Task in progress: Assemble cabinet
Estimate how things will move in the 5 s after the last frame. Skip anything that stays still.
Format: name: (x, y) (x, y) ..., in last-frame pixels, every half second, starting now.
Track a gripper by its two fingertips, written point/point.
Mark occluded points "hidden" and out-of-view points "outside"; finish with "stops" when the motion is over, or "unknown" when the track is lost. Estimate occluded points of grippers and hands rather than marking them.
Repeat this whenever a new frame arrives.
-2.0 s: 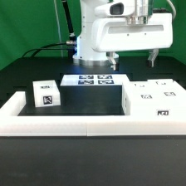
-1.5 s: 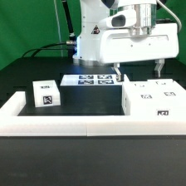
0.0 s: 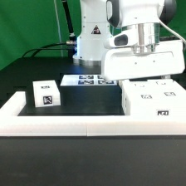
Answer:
gripper: (129, 98)/(160, 94) (132, 99)/(154, 97) (142, 99)/(144, 98) (143, 98)/(143, 98) (142, 80)/(142, 80) (138, 78)/(147, 77) (125, 88)/(153, 84) (125, 100)/(156, 97) (126, 102)/(153, 98) (138, 100)/(144, 99) (140, 99)/(140, 99)

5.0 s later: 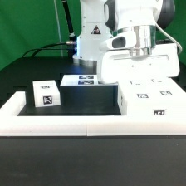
white cabinet body with doors: (151, 97) (150, 89) (151, 87) (151, 85) (151, 83) (151, 83) (152, 83) (149, 83) (150, 85) (151, 86) (151, 86)
gripper: (140, 99)/(140, 99) (141, 74)/(141, 74) (142, 68)/(142, 68) (143, 63)/(143, 63) (144, 59)/(144, 59) (142, 53)/(142, 53) (144, 50)/(144, 50) (141, 49)/(141, 49) (144, 42)/(144, 42) (144, 46)/(148, 46) (134, 47)/(157, 45)

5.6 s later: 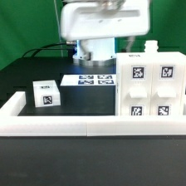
white cabinet top block: (46, 93) (46, 93) (46, 93) (46, 93) (46, 93) (46, 93) (48, 93) (60, 82) (89, 57) (116, 34) (127, 25)
gripper: (84, 61)/(115, 58) (63, 68)/(94, 64) (48, 74)/(80, 70) (36, 82)/(67, 78) (27, 87)/(59, 83) (29, 94)/(60, 90) (35, 94)/(57, 91) (45, 85)/(67, 82) (77, 54)/(99, 52) (96, 39)/(121, 37) (102, 32)/(127, 31)

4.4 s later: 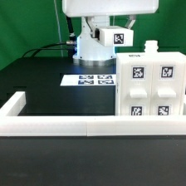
white cabinet top block: (114, 36) (125, 27) (136, 19) (139, 22) (151, 30) (157, 33) (158, 33) (156, 33) (156, 31) (154, 33) (155, 32)
gripper: (97, 38)/(121, 36) (98, 37)/(122, 35) (115, 20)/(142, 19) (118, 24)/(144, 23) (130, 30)/(156, 28) (139, 35)/(164, 33) (139, 36)/(164, 34) (136, 36)/(161, 34) (134, 35)/(160, 34) (134, 36)/(160, 34) (134, 38)/(161, 36)

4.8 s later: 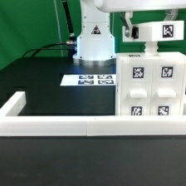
white cabinet body with doors: (151, 86) (152, 87) (152, 87) (152, 87) (152, 87) (151, 87) (151, 87) (153, 86) (155, 86) (157, 86) (159, 86)
white cabinet top block: (153, 32) (157, 32) (156, 39) (156, 41) (156, 41) (154, 41) (152, 41) (152, 42) (155, 43) (158, 43) (160, 43)
gripper: (134, 37)/(160, 34) (136, 38)/(163, 36) (135, 46)/(162, 44) (135, 46)/(162, 44) (135, 46)/(162, 44) (135, 45)/(165, 44) (136, 44)/(167, 45) (145, 44)/(173, 46) (149, 43)/(172, 47) (160, 44)/(170, 47) (168, 44)/(172, 47)

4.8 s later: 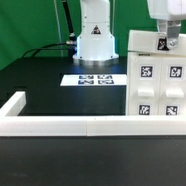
gripper: (165, 44)/(171, 47) (168, 40)/(174, 43) (171, 29)/(179, 28) (164, 28)/outside (159, 29)/outside (154, 30)/outside (158, 30)/outside (162, 33)/(171, 31) (164, 40)/(160, 38) (161, 47)/(159, 45) (157, 48)/(162, 45)

